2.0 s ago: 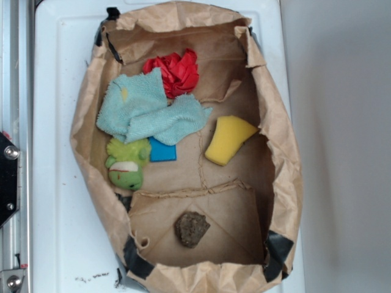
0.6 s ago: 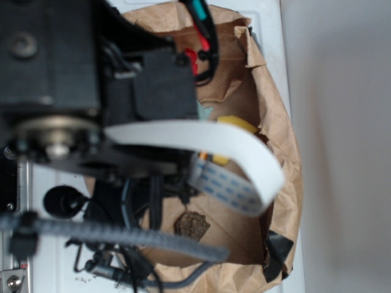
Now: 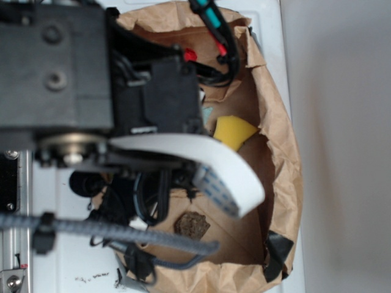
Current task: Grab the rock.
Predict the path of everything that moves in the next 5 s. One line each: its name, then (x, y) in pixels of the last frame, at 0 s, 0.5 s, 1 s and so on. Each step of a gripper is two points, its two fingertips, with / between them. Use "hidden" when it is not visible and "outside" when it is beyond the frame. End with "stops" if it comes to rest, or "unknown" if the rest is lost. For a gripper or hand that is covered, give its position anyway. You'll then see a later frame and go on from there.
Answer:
robot gripper: (139, 220)/(197, 99) (152, 218)/(206, 105) (161, 208)/(212, 111) (147, 211)/(207, 136) (144, 221)/(205, 149) (147, 230)/(205, 155) (153, 238)/(208, 162) (166, 236)/(219, 164) (174, 232)/(226, 161) (175, 224)/(226, 153) (176, 216)/(226, 144)

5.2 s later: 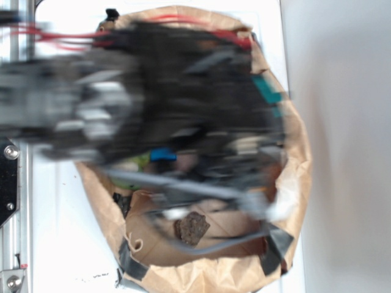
robot gripper: (176, 212)/(226, 140) (158, 216)/(211, 137) (171, 214)/(220, 139) (179, 213)/(226, 140) (181, 211)/(231, 140) (182, 210)/(232, 140) (166, 209)/(217, 139) (156, 214)/(207, 148) (151, 222)/(203, 160) (152, 234)/(205, 177) (156, 244)/(208, 186)

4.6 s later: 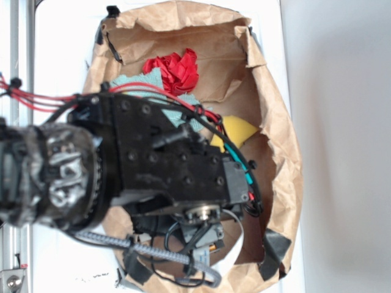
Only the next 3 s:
robot gripper: (152, 237)/(205, 180) (158, 245)/(208, 188) (170, 246)/(210, 200) (180, 242)/(204, 213) (188, 231)/(208, 206) (195, 220)/(216, 194) (202, 209)/(223, 182)

